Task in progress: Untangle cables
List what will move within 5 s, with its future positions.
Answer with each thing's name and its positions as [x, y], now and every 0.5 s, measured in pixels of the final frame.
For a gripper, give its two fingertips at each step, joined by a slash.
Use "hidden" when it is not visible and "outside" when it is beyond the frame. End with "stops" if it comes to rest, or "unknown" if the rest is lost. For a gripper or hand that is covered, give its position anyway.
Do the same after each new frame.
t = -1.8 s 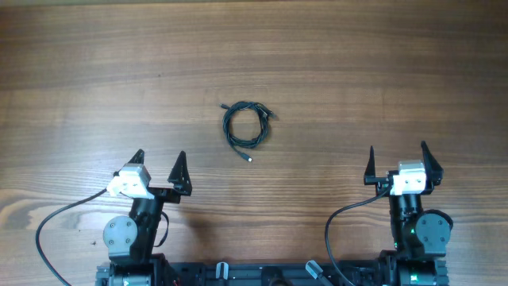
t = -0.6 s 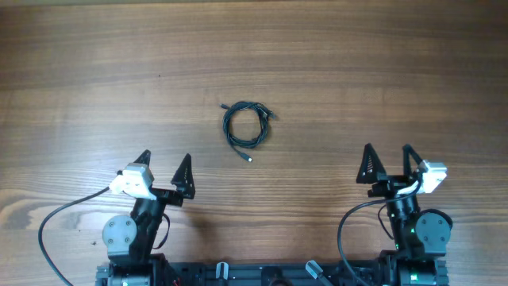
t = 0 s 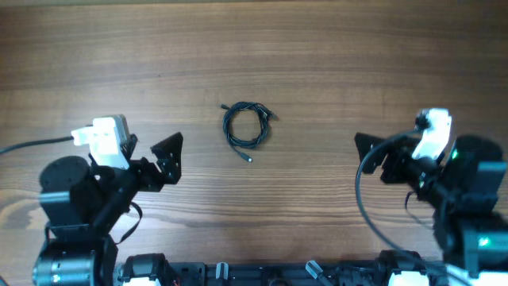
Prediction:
black cable bundle: [246, 126] [246, 126] [246, 126] [246, 126] [245, 125] [251, 122] [265, 104] [260, 96] [257, 109] [249, 117] [230, 115]
robot's left gripper: [138, 135]/[179, 134] [170, 139]/[204, 131] [191, 116]/[214, 112] [187, 120]/[209, 115] [186, 124]/[209, 119] [185, 125]/[210, 120] [208, 124]/[208, 124] [233, 119]/[254, 120] [245, 116]/[247, 116] [235, 119]/[236, 119] [196, 117]/[196, 116]
robot's right gripper: [358, 135]/[395, 137] [323, 139]/[354, 139] [263, 136]/[293, 122] [251, 128]/[276, 125] [244, 137]/[266, 136] [260, 142]/[261, 142] [272, 102]/[273, 102] [261, 99]/[261, 99] [263, 98]/[263, 98] [317, 119]/[317, 119] [300, 110]/[324, 109]

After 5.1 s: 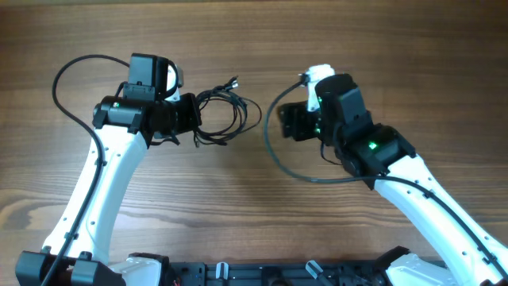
black cable bundle: [226, 114] [229, 117] [261, 137] [228, 129] [232, 131] [237, 133] [238, 137] [239, 140] [240, 143] [255, 136] [252, 131]
robot's left gripper: [197, 117]/[197, 117] [206, 118]/[207, 118] [206, 122]/[211, 121] [191, 124]/[215, 118] [198, 119]/[210, 116] [200, 122]/[214, 118] [212, 109]/[232, 105] [218, 102]/[232, 100] [221, 117]/[226, 116] [220, 120]/[225, 119] [224, 120]/[244, 118]
robot's right gripper: [278, 110]/[308, 104] [242, 122]/[262, 113] [277, 126]/[277, 126] [240, 121]/[240, 121] [238, 127]/[238, 127] [245, 128]/[245, 127] [251, 121]/[251, 121] [244, 129]/[244, 129] [243, 128]/[243, 128] [259, 122]/[260, 122] [257, 118]/[257, 118]

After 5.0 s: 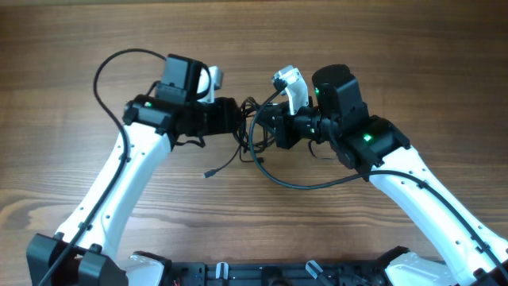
black cable bundle: [252, 131] [256, 129] [259, 127] [264, 127] [273, 125] [270, 119] [235, 140] [243, 138] [260, 129] [295, 110] [277, 113]
robot's left gripper: [224, 120]/[244, 118] [235, 121]/[245, 121] [240, 123]/[241, 123] [239, 131]/[239, 131] [188, 125]/[188, 125] [157, 127]/[164, 124] [160, 129]/[186, 117] [222, 126]/[245, 129] [232, 128]/[240, 130] [228, 130]/[238, 132] [224, 122]/[247, 127]
robot's right gripper: [257, 118]/[257, 118] [256, 119]/[257, 118] [257, 119]/[257, 119] [305, 118]/[305, 118] [343, 114]/[344, 114] [310, 101]/[310, 101] [256, 114]/[256, 114] [256, 114]/[256, 114] [258, 110]/[258, 110] [317, 85]/[317, 85] [283, 93]/[283, 93]

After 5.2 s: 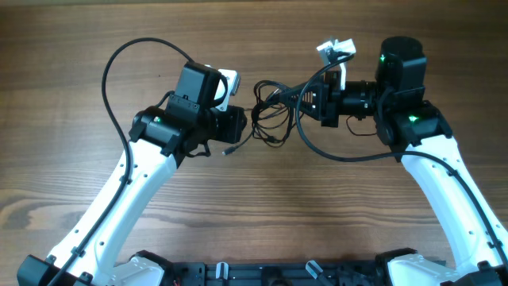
black cable bundle: [271, 114] [269, 120] [274, 120] [276, 120] [275, 119] [275, 119] [276, 119] [284, 119] [283, 117] [301, 111] [301, 104]
robot's left gripper: [229, 118]/[246, 121] [234, 121]/[251, 125] [253, 127]/[254, 127] [247, 122]/[265, 127] [259, 111]/[264, 113] [255, 109]/[268, 114] [259, 109]/[270, 113] [268, 116]/[272, 118] [240, 111]/[240, 111] [212, 120]/[214, 120] [212, 126]/[213, 126]
robot's right gripper: [282, 97]/[282, 96] [281, 98]/[281, 98] [281, 99]/[281, 98] [281, 99]/[281, 98] [281, 99]/[281, 99] [281, 101]/[281, 101] [281, 101]/[281, 101] [281, 101]/[281, 101] [292, 96]/[292, 96] [308, 123]/[341, 137] [286, 124]/[311, 122]

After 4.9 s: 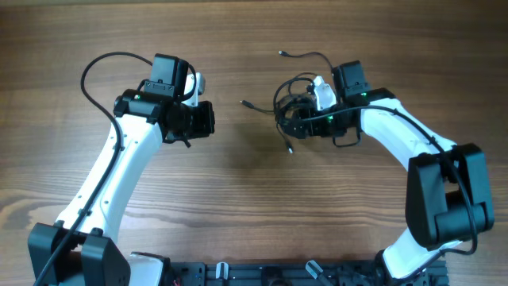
black cable bundle: [302, 106] [291, 92] [294, 92] [291, 92] [282, 102] [262, 128] [246, 148] [247, 147] [248, 146] [251, 145] [256, 145]
robot's left gripper: [211, 126]/[213, 126] [225, 128]/[227, 128] [227, 127]/[229, 127] [197, 118]/[200, 117] [196, 122]/[199, 121] [195, 122]/[199, 121] [197, 133]/[203, 131] [231, 150]/[239, 149] [224, 153]/[240, 153] [223, 143]/[241, 142] [244, 138]/[244, 138]
robot's right gripper: [286, 129]/[312, 128] [255, 108]/[278, 105] [262, 121]/[289, 117] [285, 101]/[308, 108] [291, 111]/[304, 114] [269, 145]/[269, 145] [251, 145]/[269, 140] [251, 103]/[275, 104] [300, 98]/[326, 108] [298, 113]/[324, 122] [299, 118]/[324, 126]

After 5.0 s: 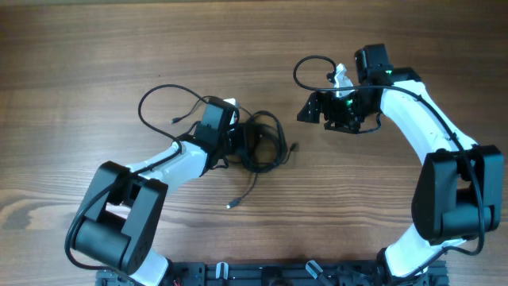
black cable bundle: [256, 145] [247, 108] [254, 112] [288, 118] [247, 103] [235, 106] [275, 105] [316, 103] [294, 113] [260, 122] [260, 127]
robot's left gripper: [244, 138]/[244, 138] [228, 99]/[228, 99] [233, 94]/[234, 94] [210, 113]/[216, 112] [197, 126]/[226, 118] [216, 108]/[232, 106] [189, 108]/[197, 105] [119, 121]/[128, 114] [161, 123]/[177, 115] [171, 126]/[189, 119] [184, 133]/[203, 128]
robot's right gripper: [299, 118]/[324, 126] [264, 128]/[287, 120] [255, 110]/[267, 108] [338, 119]/[338, 119] [257, 96]/[257, 96] [236, 98]/[236, 97] [282, 64]/[282, 64] [345, 42]/[345, 42] [250, 117]/[242, 110] [269, 143]/[290, 159] [279, 126]/[301, 128]

